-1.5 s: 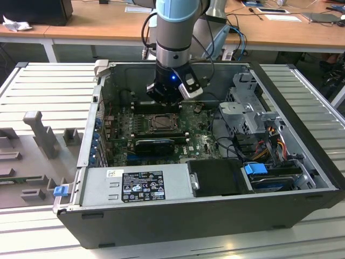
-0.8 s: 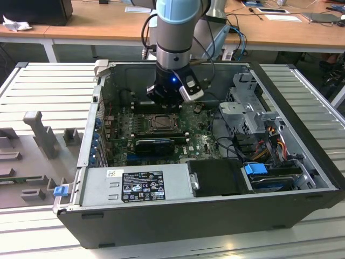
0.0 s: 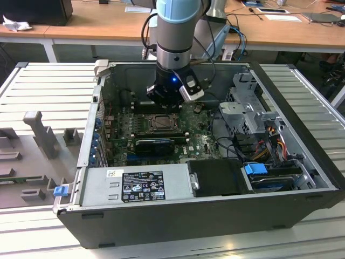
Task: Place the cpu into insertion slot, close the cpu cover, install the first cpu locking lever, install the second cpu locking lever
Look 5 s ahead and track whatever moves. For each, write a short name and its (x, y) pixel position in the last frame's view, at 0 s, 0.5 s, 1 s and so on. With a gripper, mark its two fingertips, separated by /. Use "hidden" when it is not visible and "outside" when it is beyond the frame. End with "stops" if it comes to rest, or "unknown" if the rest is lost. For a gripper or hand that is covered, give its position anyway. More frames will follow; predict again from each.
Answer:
gripper: (169, 119)/(169, 119) (169, 120)/(169, 120) (170, 119)/(170, 119) (170, 118)/(170, 118) (171, 122)/(171, 122) (171, 125)/(171, 125) (172, 130)/(172, 130) (172, 131)/(172, 131) (167, 133)/(167, 133) (159, 135)/(158, 135) (154, 138)/(154, 138)

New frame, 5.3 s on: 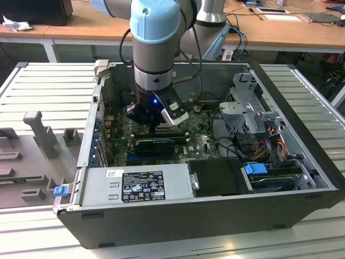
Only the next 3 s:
gripper: (154, 140)/(153, 140) (151, 141)/(151, 141) (150, 141)/(150, 141) (150, 140)/(150, 140) (150, 139)/(149, 139) (149, 137)/(149, 137) (149, 132)/(149, 132)

